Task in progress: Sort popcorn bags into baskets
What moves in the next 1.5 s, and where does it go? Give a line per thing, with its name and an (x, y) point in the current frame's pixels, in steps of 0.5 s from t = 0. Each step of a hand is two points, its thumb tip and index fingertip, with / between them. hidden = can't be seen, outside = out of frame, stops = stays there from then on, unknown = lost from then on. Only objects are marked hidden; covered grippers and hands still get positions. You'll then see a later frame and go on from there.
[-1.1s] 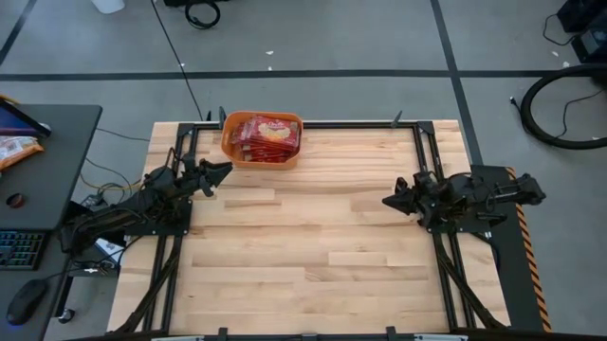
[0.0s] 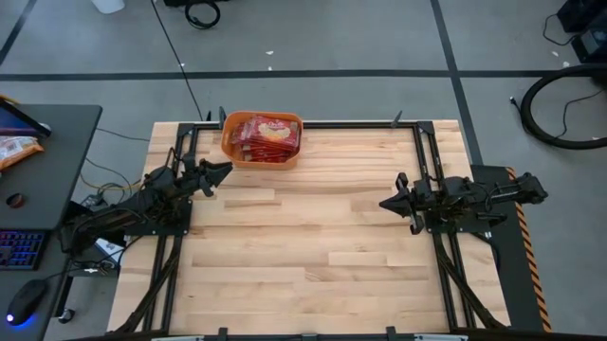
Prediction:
human hand: outside (2, 306)/(20, 277) (6, 307)/(29, 274) (9, 310)/(33, 280)

